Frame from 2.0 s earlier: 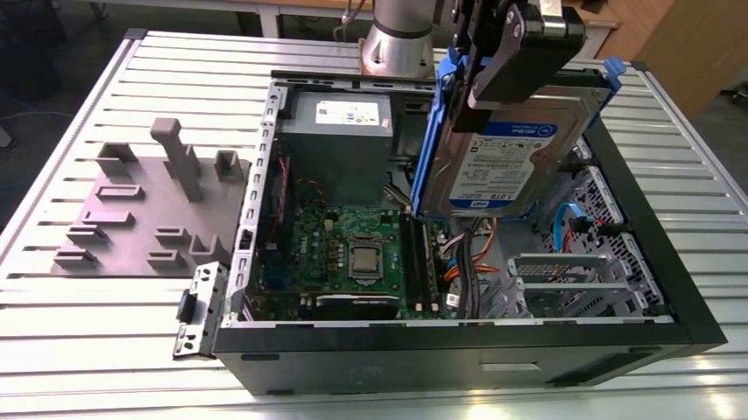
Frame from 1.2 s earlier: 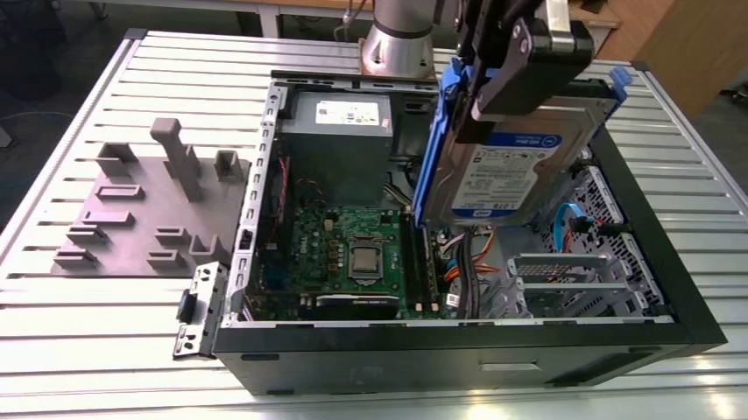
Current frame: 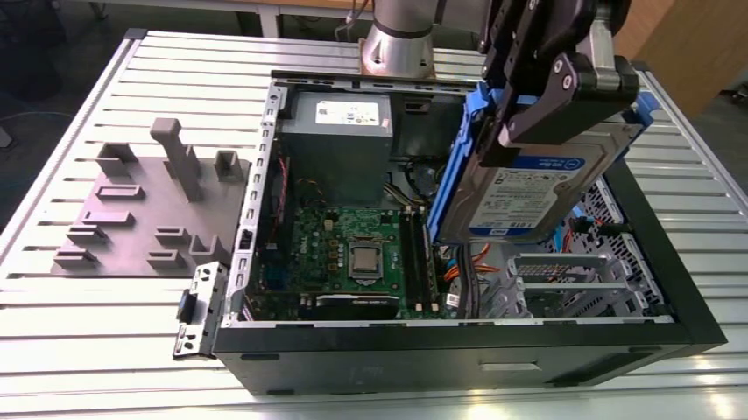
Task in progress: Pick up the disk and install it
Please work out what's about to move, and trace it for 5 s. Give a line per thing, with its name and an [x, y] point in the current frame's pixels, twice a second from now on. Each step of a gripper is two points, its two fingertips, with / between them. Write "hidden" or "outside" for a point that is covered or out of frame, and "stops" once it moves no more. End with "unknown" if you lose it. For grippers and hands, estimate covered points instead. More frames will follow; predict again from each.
hard drive in blue caddy: [532, 171] [533, 171] [533, 172] [534, 174] [541, 177] [547, 179] [554, 182] [556, 184] [557, 185] [568, 189] [584, 193]
gripper: [486, 129]/[495, 156] [487, 129]/[496, 156] [488, 129]/[496, 157] [488, 132]/[497, 160] [493, 136]/[502, 165] [509, 139]/[519, 167] [512, 139]/[522, 168] [512, 139]/[522, 168] [513, 141]/[523, 170] [519, 146]/[530, 175] [540, 150]/[552, 179]

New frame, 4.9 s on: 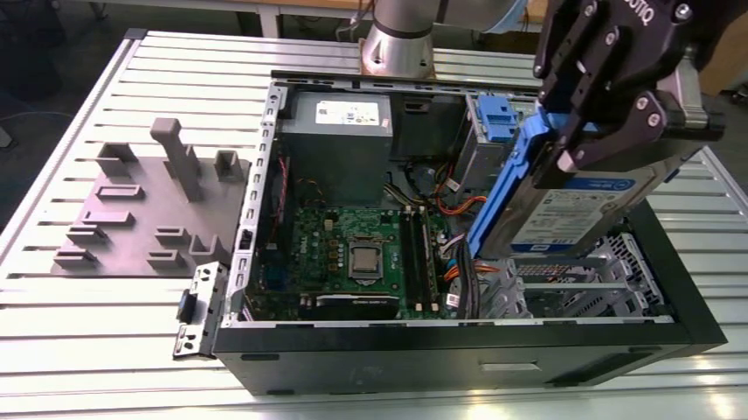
hard drive in blue caddy: [581, 192] [598, 197] [610, 201] [615, 204] [620, 207] [626, 211] [630, 214] [630, 217] [629, 219] stops
gripper: [536, 149]/[547, 178] [554, 154]/[567, 182] [566, 159]/[578, 187] [577, 164]/[590, 192] [585, 167]/[599, 195] [589, 171]/[603, 199] [595, 174]/[609, 202] [596, 177]/[609, 205] [594, 179]/[608, 207] stops

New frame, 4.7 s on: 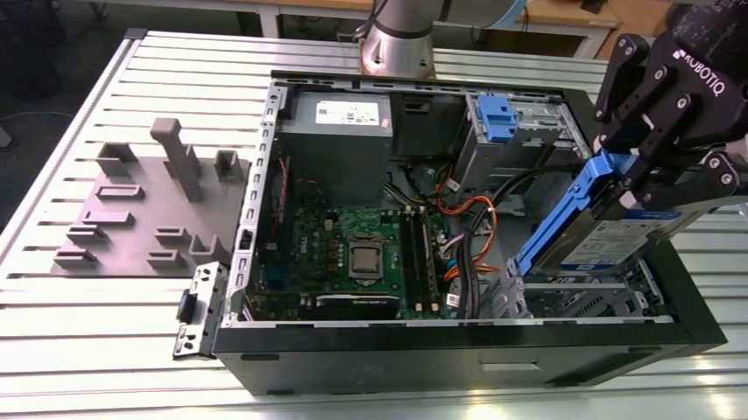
hard drive in blue caddy: [626, 222] [626, 224] [625, 226] [625, 227] [617, 234] [601, 248] [584, 262] [567, 276] [550, 289] stops
gripper: [592, 183]/[605, 210] [591, 186]/[605, 213] [591, 188]/[604, 216] [589, 191]/[602, 219] [589, 191]/[602, 219] [589, 191]/[601, 219] [587, 189]/[602, 221] [582, 194]/[598, 230] [577, 202]/[592, 236] [576, 220]/[581, 232] [574, 232]/[574, 232]

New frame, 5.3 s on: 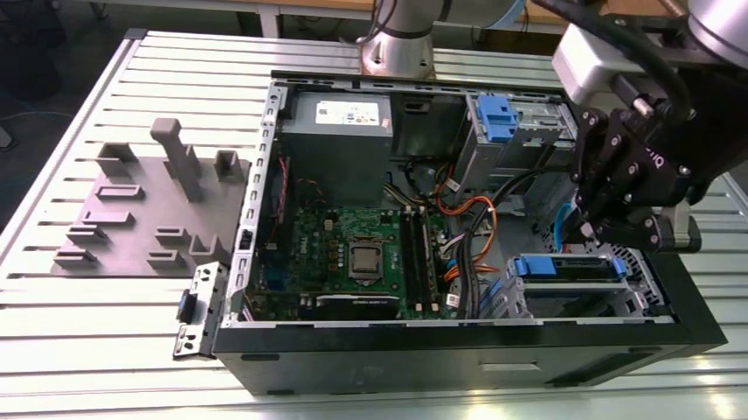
gripper: [571, 235]/[571, 236] [567, 241]/[567, 241] [565, 243]/[565, 244] [565, 243]/[565, 244] [565, 243]/[565, 244] [568, 243]/[569, 244] [583, 244]/[583, 244] [587, 244]/[588, 244] [588, 244]/[588, 244] [588, 244]/[588, 244] [599, 244]/[599, 245]

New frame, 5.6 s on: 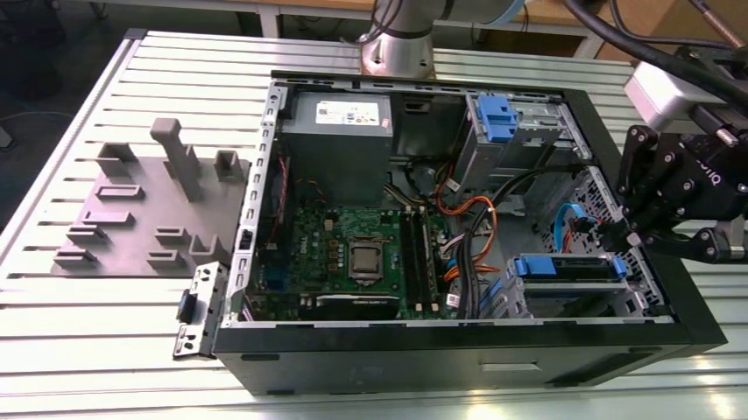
gripper: [614, 244]/[615, 245] [614, 244]/[615, 245] [614, 245]/[615, 245] [615, 244]/[615, 245] [623, 241]/[623, 242] [621, 231]/[622, 232] [617, 224]/[618, 224] [614, 220]/[614, 220] [611, 218]/[611, 218] stops

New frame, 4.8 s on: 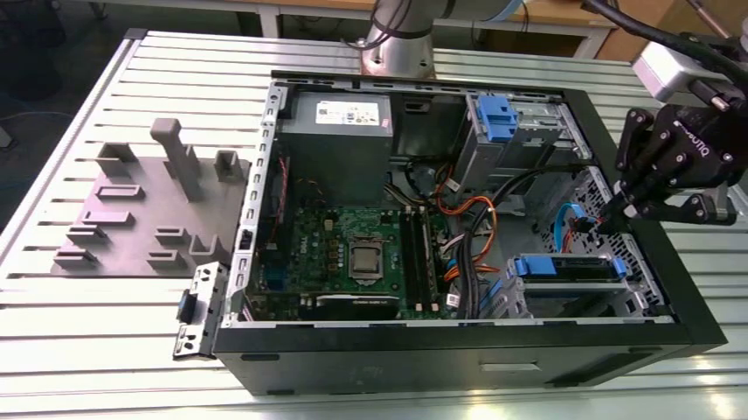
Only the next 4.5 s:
gripper: [611, 218]/[611, 219] [608, 213]/[614, 227] [609, 216]/[617, 232] [606, 215]/[617, 237] [605, 217]/[616, 239] [603, 214]/[614, 235] [607, 223]/[610, 229] stops

